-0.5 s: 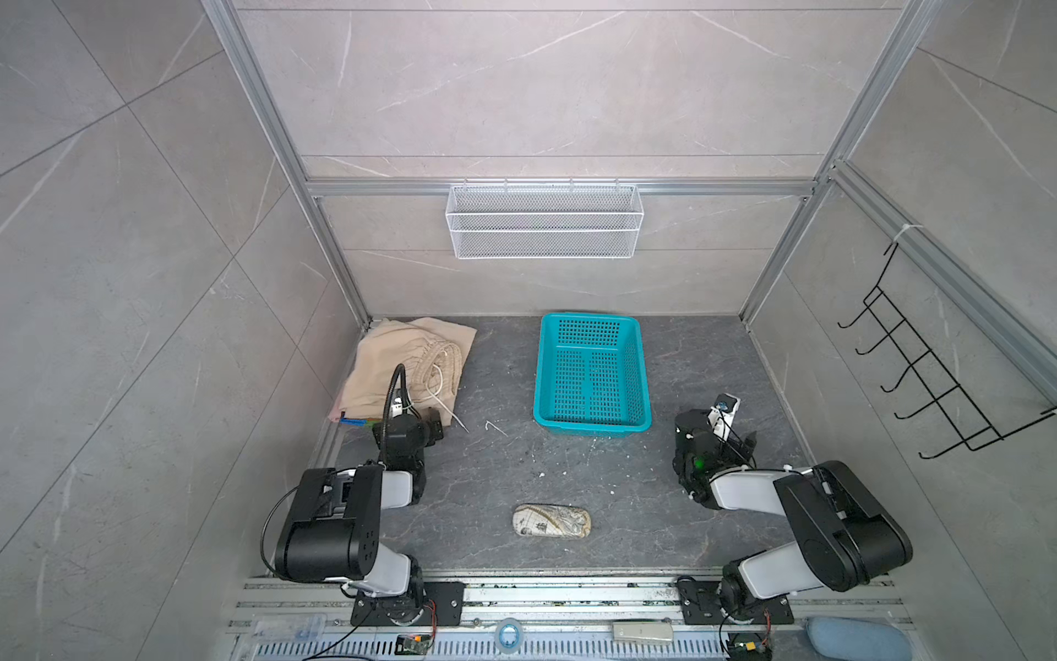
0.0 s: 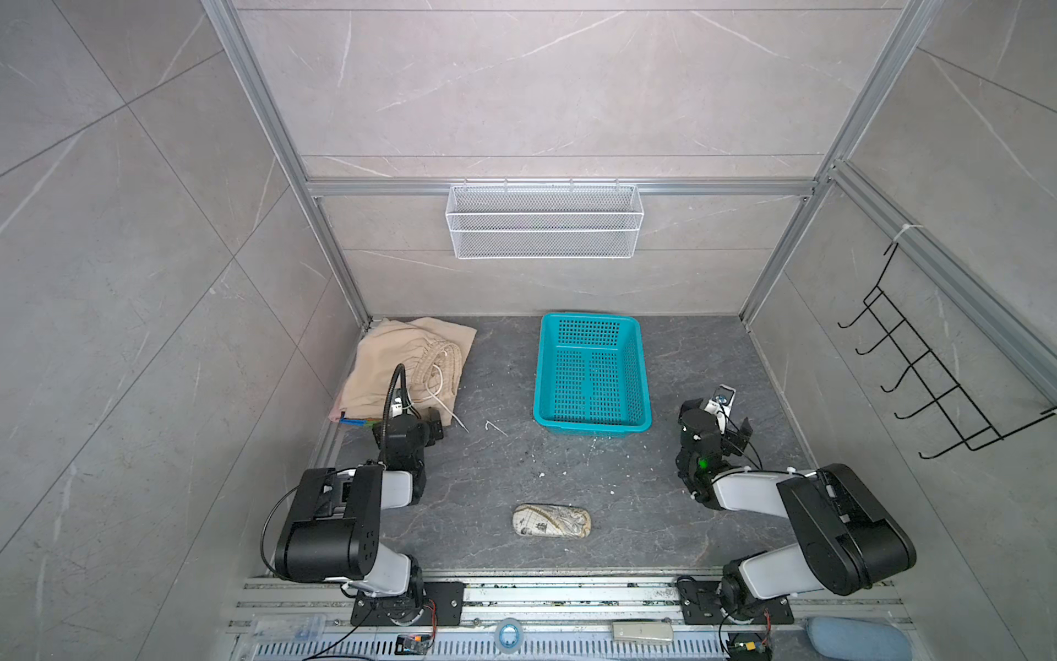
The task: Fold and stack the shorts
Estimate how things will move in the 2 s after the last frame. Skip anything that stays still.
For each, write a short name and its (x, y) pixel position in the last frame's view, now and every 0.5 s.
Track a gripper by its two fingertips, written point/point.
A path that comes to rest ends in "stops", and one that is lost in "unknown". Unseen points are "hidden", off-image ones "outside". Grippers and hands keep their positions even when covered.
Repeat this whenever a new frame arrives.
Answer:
robot's right gripper: (701, 401)/(744, 419) (685, 402)/(727, 411) stops

